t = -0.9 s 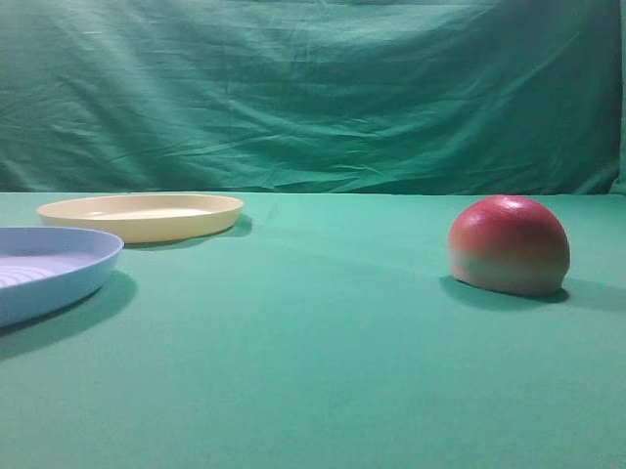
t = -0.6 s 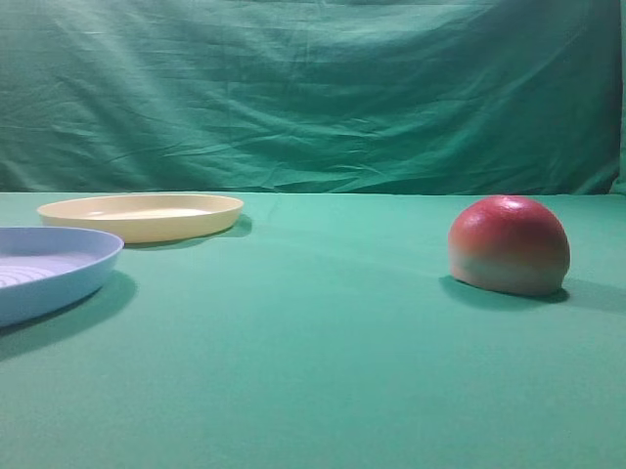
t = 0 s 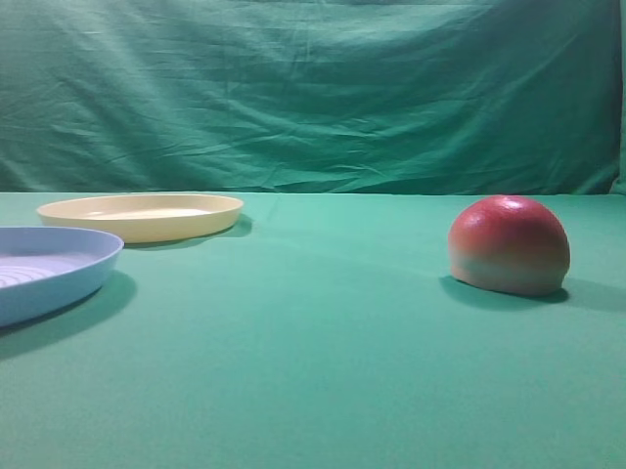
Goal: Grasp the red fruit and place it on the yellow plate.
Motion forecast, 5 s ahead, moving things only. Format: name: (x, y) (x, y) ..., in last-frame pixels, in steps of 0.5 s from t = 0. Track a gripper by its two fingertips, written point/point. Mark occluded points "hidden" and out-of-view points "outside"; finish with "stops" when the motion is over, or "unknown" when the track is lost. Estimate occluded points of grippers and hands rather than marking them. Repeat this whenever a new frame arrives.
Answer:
red fruit: (509, 245) (509, 245) (509, 245) (509, 245) (509, 245) (509, 245) (509, 245) (509, 245) (507, 245) (497, 245) (407, 97)
black robot gripper: outside outside outside outside outside outside (576, 37)/(624, 48) (514, 141)/(611, 141) (467, 269)/(571, 244) (472, 280)/(542, 249) (385, 129)/(437, 105)

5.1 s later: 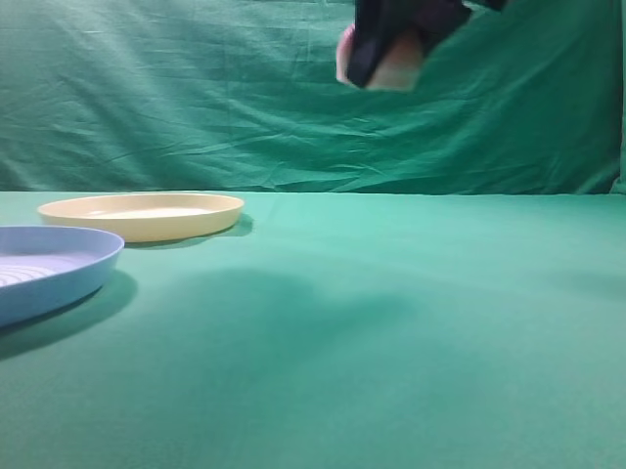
red fruit: (380, 53) (202, 40) (163, 142) (142, 199) stops
black robot gripper: (358, 83)/(408, 62) (182, 63)/(223, 50) (132, 128)/(209, 119) (105, 164)/(202, 157) outside outside outside outside outside outside outside

